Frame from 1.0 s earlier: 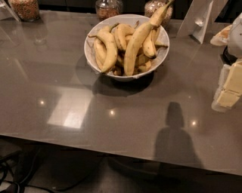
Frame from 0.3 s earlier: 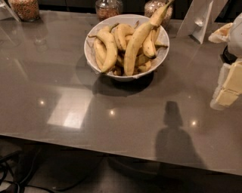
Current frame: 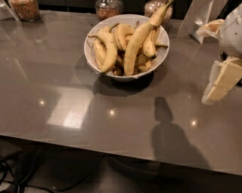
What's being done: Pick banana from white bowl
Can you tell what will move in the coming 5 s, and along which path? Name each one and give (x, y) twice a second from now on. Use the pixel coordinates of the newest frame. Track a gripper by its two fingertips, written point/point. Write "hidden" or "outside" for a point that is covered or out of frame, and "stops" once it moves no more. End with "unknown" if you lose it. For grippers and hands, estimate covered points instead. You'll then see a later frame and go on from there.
robot gripper: (197, 33)/(206, 102) (177, 26)/(197, 94) (177, 25)/(199, 94) (163, 14)/(191, 84) (147, 8)/(181, 69) (130, 5)/(170, 53) (123, 8)/(160, 43) (122, 15)/(149, 37) (119, 20)/(143, 37) (121, 23)/(145, 38) (124, 25)/(147, 38)

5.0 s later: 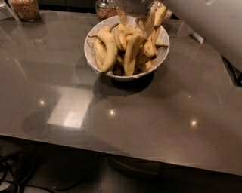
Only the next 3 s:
long yellow banana: (135, 47) (135, 47) (135, 47) (135, 47) (134, 46) (136, 39) (143, 29)
robot gripper: (124, 25)/(147, 38) (128, 27)/(150, 40) (134, 30)/(151, 40) (134, 30)/(148, 38) (132, 30)/(146, 37) (137, 23)/(150, 31) (146, 14)/(159, 24)

